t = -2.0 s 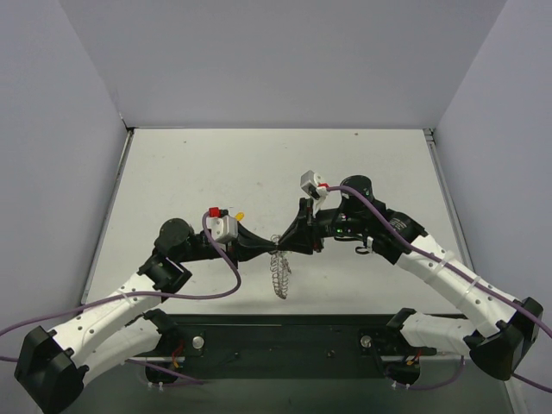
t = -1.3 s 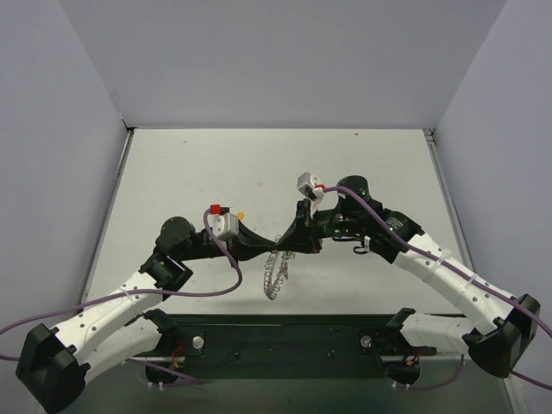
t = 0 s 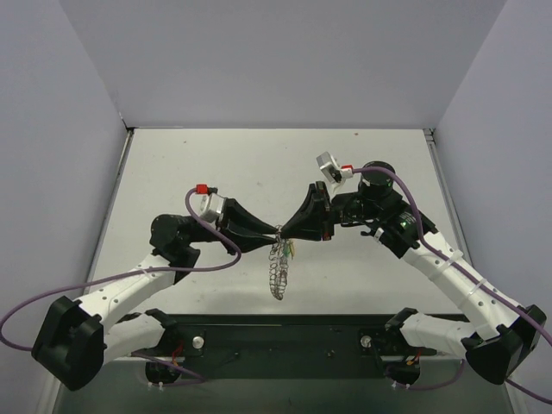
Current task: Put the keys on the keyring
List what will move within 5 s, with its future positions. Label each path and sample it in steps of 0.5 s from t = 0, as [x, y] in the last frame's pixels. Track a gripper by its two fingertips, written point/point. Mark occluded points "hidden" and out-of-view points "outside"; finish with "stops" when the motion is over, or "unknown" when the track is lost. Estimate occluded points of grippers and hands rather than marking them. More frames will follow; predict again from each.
large metal keyring with wire loops: [279, 262] [279, 260] [282, 258] [282, 255] [280, 255] [280, 254] [280, 251] [279, 249] [279, 249] [281, 250] [284, 252]
robot's left gripper: [278, 231]/[277, 238] [278, 232]/[276, 241] [280, 230]/[280, 237] [282, 233]/[282, 233] [282, 231]/[282, 236] [283, 232]/[283, 232] [282, 228]/[282, 228] [280, 225]/[280, 225] [280, 226]/[280, 226] [280, 227]/[280, 227] [284, 226]/[284, 226]
robot's right gripper: [280, 234]/[280, 231] [280, 233]/[280, 230] [280, 232]/[280, 229] [280, 232]/[280, 229] [280, 232]/[279, 229] [281, 235]/[282, 215] [283, 229]/[288, 210] [291, 230]/[297, 206] [284, 229]/[286, 215] stops

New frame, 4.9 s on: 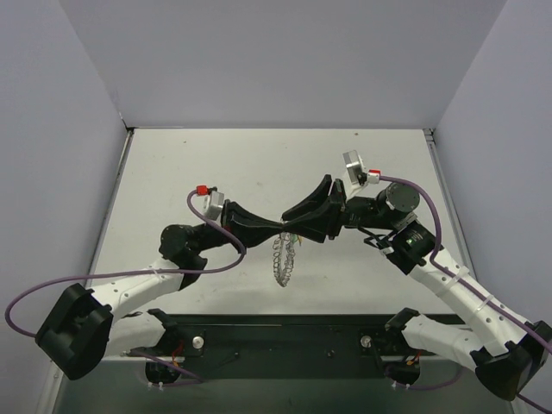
large metal keyring with wire loops: [284, 253] [284, 248] [284, 248] [284, 249] [286, 250] [286, 249] [285, 252] [283, 256] [281, 260] [283, 266] [288, 269]
robot's left gripper: [284, 226]/[284, 226] [284, 225]/[284, 225] [284, 225]/[284, 225] [284, 226]/[284, 226] [285, 227]/[285, 227] [285, 227]/[285, 227] [283, 220]/[284, 231] [266, 213]/[269, 230] [270, 211]/[274, 226] [278, 229]/[277, 241] [282, 237]/[280, 248]
robot's right gripper: [282, 226]/[282, 215] [283, 222]/[283, 213] [283, 220]/[284, 213] [286, 227]/[287, 220] [286, 227]/[287, 224] [286, 226]/[286, 223] [286, 230]/[287, 227] [288, 233]/[288, 231] [289, 242]/[290, 239] [290, 248]/[290, 244] [290, 249]/[290, 246]

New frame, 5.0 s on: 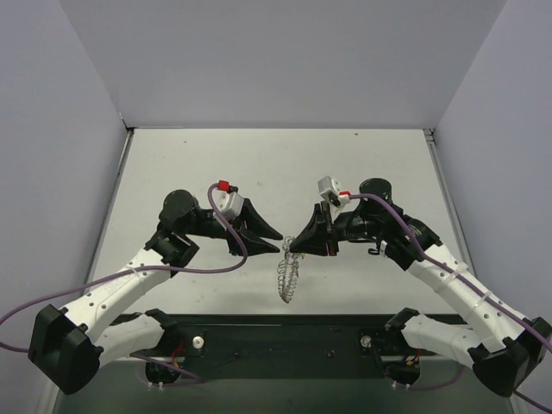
large metal keyring with wire loops: [288, 269] [284, 270] [282, 262] [284, 257] [289, 255] [286, 256] [286, 258] [285, 257] [283, 262] [285, 265] [287, 264]
robot's left gripper: [283, 238]/[281, 249] [290, 241]/[290, 246] [290, 240]/[290, 240] [286, 234]/[286, 234] [285, 229]/[285, 229] [286, 231]/[286, 231] [286, 231]/[286, 231] [286, 230]/[286, 230] [279, 213]/[282, 235] [267, 193]/[273, 210] [240, 197]/[251, 200]
robot's right gripper: [290, 249]/[290, 246] [289, 248]/[289, 245] [291, 243]/[292, 237] [295, 240]/[300, 218] [291, 238]/[294, 220] [287, 238]/[290, 221] [285, 234]/[286, 229] [286, 233]/[286, 230] [285, 239]/[285, 236] [287, 244]/[287, 240] [292, 245]/[292, 241]

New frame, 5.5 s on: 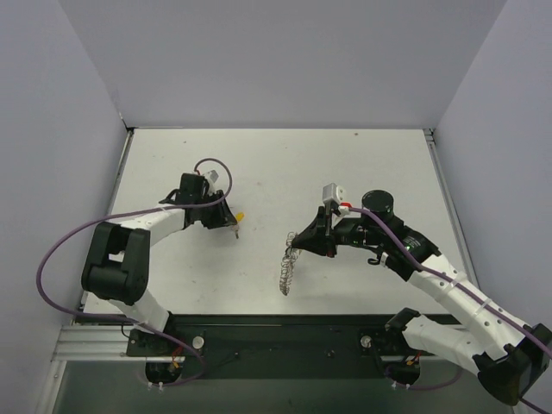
large metal keyring with wire loops: [289, 263] [291, 265] [291, 264] [288, 264] [284, 265] [283, 268] [281, 271] [278, 272] [279, 274] stops
key with yellow tag: [238, 223] [238, 223] [238, 223] [242, 220] [252, 210] [258, 215] [264, 225] [270, 235] [273, 243] [274, 251] [275, 252]
robot's left gripper: [229, 224]/[236, 222] [228, 224]/[235, 222] [232, 222]/[232, 222] [231, 215]/[231, 215] [249, 201]/[249, 201] [260, 209]/[260, 209] [267, 220]/[267, 220] [272, 229]/[272, 229] [278, 238]/[278, 238] [280, 245]/[280, 245] [277, 249]/[277, 249]
robot's right gripper: [292, 244]/[292, 241] [292, 245]/[293, 242] [292, 245]/[293, 241] [291, 245]/[292, 241] [286, 246]/[287, 243] [285, 249]/[285, 246] [283, 250]/[283, 247] [279, 252]/[279, 249] stops

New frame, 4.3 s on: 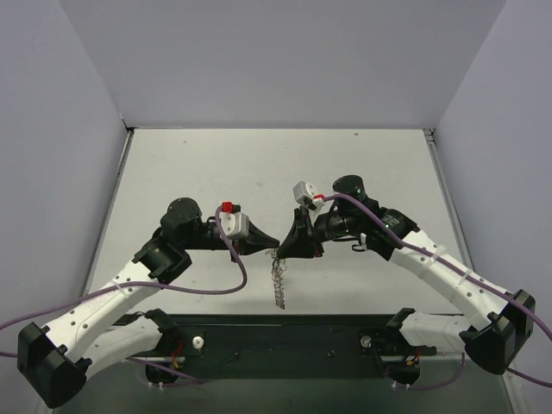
robot's left gripper: [279, 243]/[279, 243] [279, 248]/[279, 248] [276, 250]/[276, 250] [276, 250]/[276, 250] [277, 252]/[277, 252] [277, 254]/[277, 254] [274, 255]/[274, 255] [270, 254]/[270, 254] [269, 255]/[269, 255] [270, 254]/[270, 262] [263, 238]/[266, 259]

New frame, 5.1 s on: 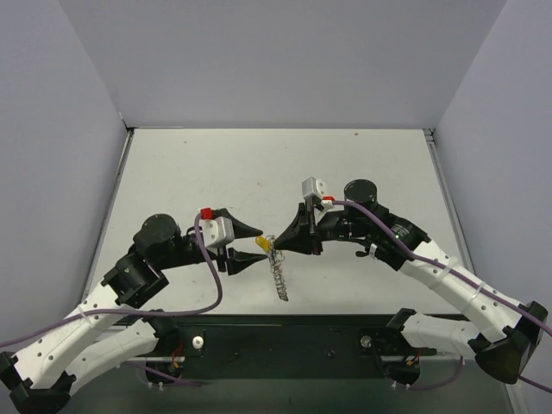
large metal keyring with wire loops: [277, 268] [278, 268] [284, 267] [285, 260] [283, 248] stops
key with yellow tag: [266, 247] [270, 250] [274, 247] [277, 236] [277, 219] [280, 212] [283, 214] [280, 215] [281, 218] hidden hidden
robot's left gripper: [263, 232]/[268, 254] [276, 225]/[279, 242] [273, 228]/[275, 237] [276, 229]/[276, 237] [278, 221]/[278, 230] [280, 216]/[280, 224] [280, 210]/[281, 220] [281, 217]/[281, 221] [282, 220]/[282, 223] [283, 224]/[283, 224] [281, 217]/[281, 217]
robot's right gripper: [274, 246]/[274, 242] [276, 245]/[276, 242] [281, 244]/[281, 241] [284, 237]/[285, 234] [285, 222]/[286, 218] [284, 219]/[285, 216] [283, 222]/[284, 218] [283, 223]/[283, 220] [283, 225]/[283, 222] [283, 226]/[283, 222] [284, 222]/[288, 211]

